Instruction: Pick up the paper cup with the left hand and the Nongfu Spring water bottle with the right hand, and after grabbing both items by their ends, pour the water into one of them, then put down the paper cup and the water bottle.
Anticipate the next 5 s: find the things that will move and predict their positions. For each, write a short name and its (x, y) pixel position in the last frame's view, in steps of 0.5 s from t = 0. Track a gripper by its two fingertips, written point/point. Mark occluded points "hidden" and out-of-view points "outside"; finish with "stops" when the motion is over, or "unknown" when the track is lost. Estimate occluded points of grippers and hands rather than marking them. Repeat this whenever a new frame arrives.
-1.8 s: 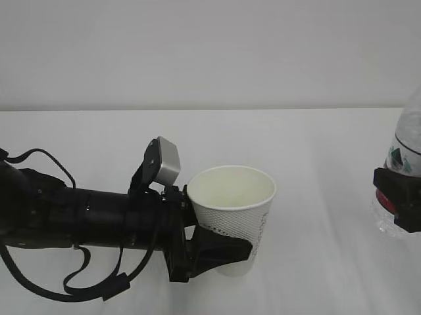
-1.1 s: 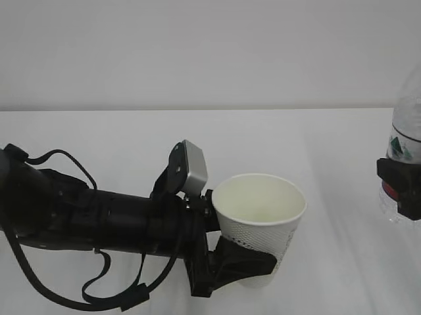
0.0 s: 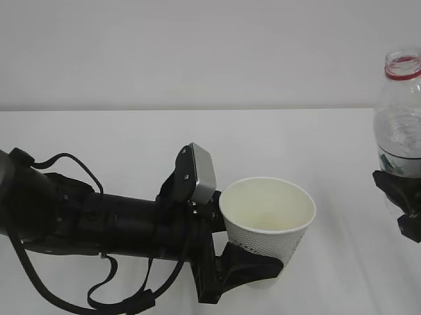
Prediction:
white paper cup: (267, 229) (274, 236) (273, 230) (276, 239) (283, 248) stops
clear plastic water bottle: (406, 144) (400, 146) (396, 141) (393, 143) (391, 147) (390, 151) (390, 147) (391, 141) (391, 138) (390, 135) (389, 133)
robot's left gripper: (262, 228)/(276, 264) (270, 235)/(284, 274) (268, 228)/(284, 265) (272, 237)/(286, 277) (280, 246)/(292, 288) stops
robot's right gripper: (381, 177)/(413, 154) (382, 180)/(411, 151) (379, 171)/(406, 137) (381, 172)/(405, 136) (382, 172)/(403, 134) (383, 171)/(402, 132) (382, 161)/(400, 121) (387, 152)/(405, 112) (387, 148)/(405, 107) (391, 143)/(409, 102) (388, 138)/(406, 98)

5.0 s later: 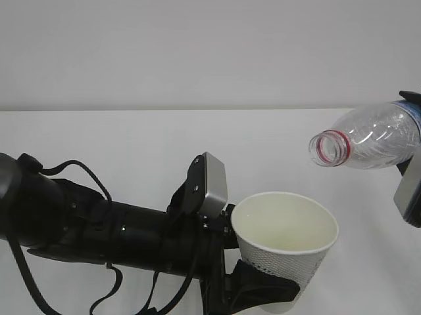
robot's right gripper: (388, 138)/(406, 98) (389, 132)/(406, 92) (390, 127)/(407, 87) (390, 126)/(407, 85) stops

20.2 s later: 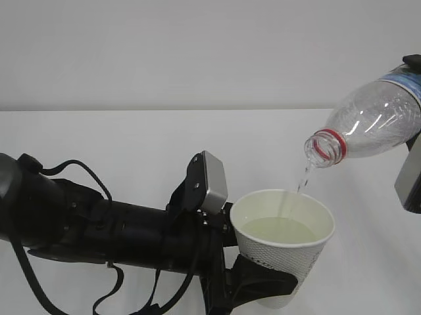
white paper cup: (281, 244) (281, 244) (281, 244) (281, 243) (281, 241) (280, 237) (279, 231) (279, 229) (278, 225) (277, 219) (278, 219)
clear plastic water bottle: (388, 111) (388, 111) (389, 108) (390, 105) (394, 98) (399, 89) (408, 75) (412, 67) (416, 61) (420, 56) (420, 58)
robot's left gripper: (278, 243)/(291, 280) (278, 243)/(291, 280) (278, 243)/(291, 280) (278, 243)/(291, 280) (277, 237)/(292, 272) (277, 237)/(292, 272) (277, 232)/(293, 266) (277, 229)/(293, 261) (277, 225)/(294, 256) (278, 219)/(295, 249) (278, 218)/(295, 249)
robot's right gripper: (394, 103)/(410, 63) (394, 103)/(410, 62) (394, 101)/(410, 61) (393, 100)/(411, 59) (391, 100)/(413, 59) (388, 99)/(416, 59) (384, 97)/(420, 62) (383, 94)/(420, 65) (386, 89)/outside (396, 82)/outside (397, 82)/outside

